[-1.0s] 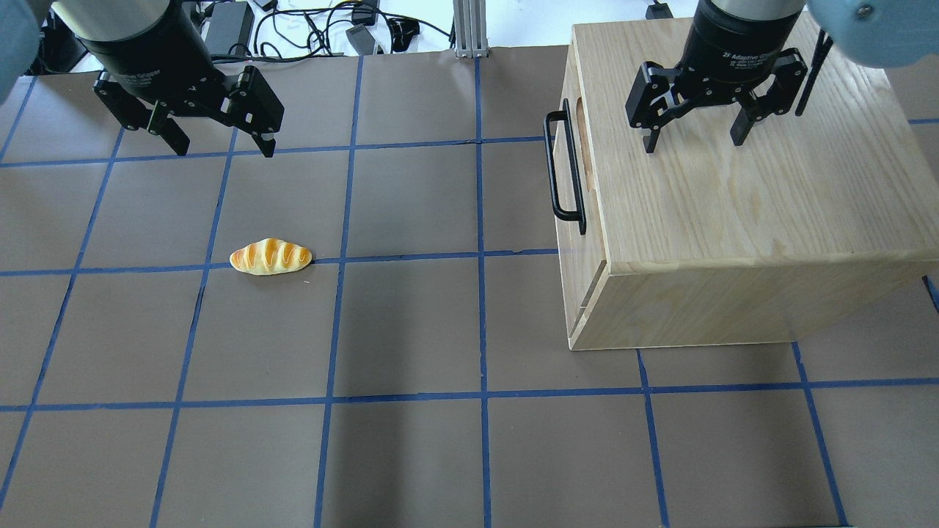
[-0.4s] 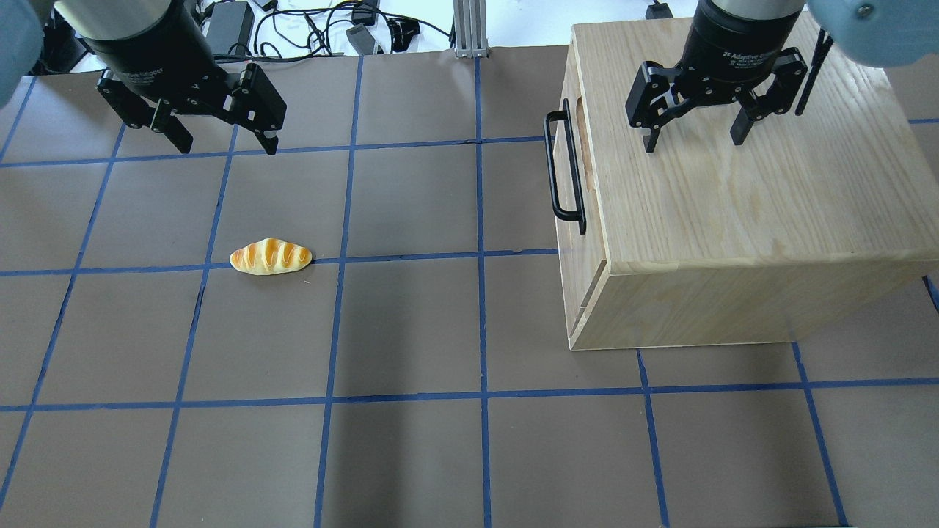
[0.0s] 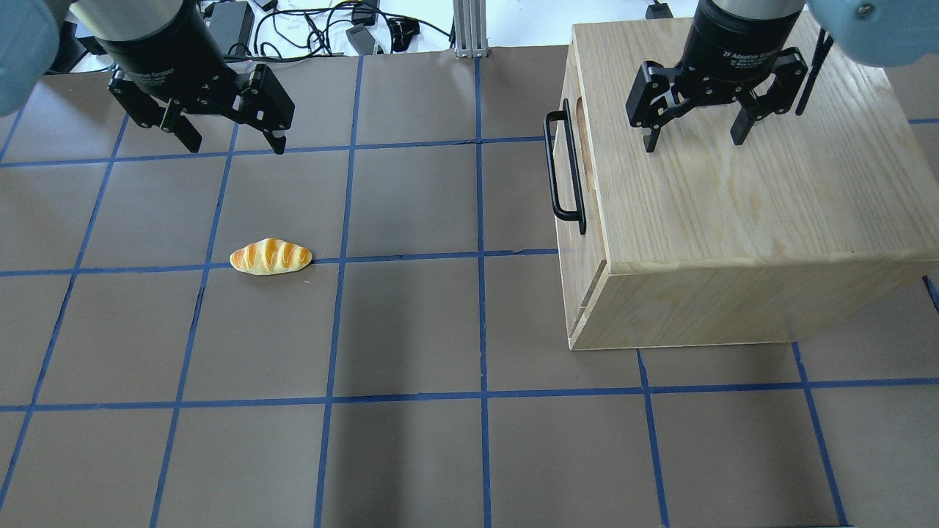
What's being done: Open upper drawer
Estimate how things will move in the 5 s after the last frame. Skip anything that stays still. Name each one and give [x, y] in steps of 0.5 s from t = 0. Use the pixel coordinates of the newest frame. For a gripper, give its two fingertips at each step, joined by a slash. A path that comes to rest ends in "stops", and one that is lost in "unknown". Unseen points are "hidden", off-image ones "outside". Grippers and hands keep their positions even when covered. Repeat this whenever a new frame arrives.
wooden drawer with black handle: [693, 172] [693, 172] [693, 172] [693, 172] [693, 172] [693, 172] [688, 172] [673, 172] [657, 173] [627, 173] [590, 174]
robot's left gripper: [202, 146]/[280, 148] [254, 152]/[325, 144] [377, 146]/[439, 123] [463, 169]/[525, 147] [490, 182]/[552, 162] [495, 187]/[557, 168] [494, 190]/[556, 172] [488, 193]/[549, 179] [466, 194]/[527, 181] [431, 188]/[490, 174] [397, 182]/[456, 170]

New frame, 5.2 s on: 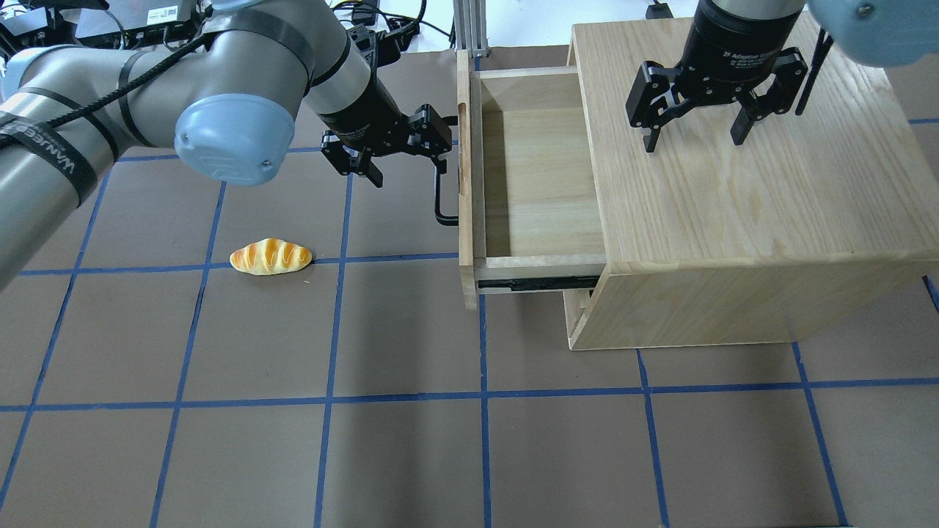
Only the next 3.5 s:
wooden drawer with black handle: [577, 175] [551, 176] [533, 176] [522, 176] stops
robot's left gripper: [383, 181]/[441, 169] [360, 187]/[418, 174] [341, 186]/[399, 172] [297, 180]/[358, 166] [190, 149]/[269, 144] [172, 140]/[255, 138] [176, 130]/[257, 128] [177, 126]/[257, 125]

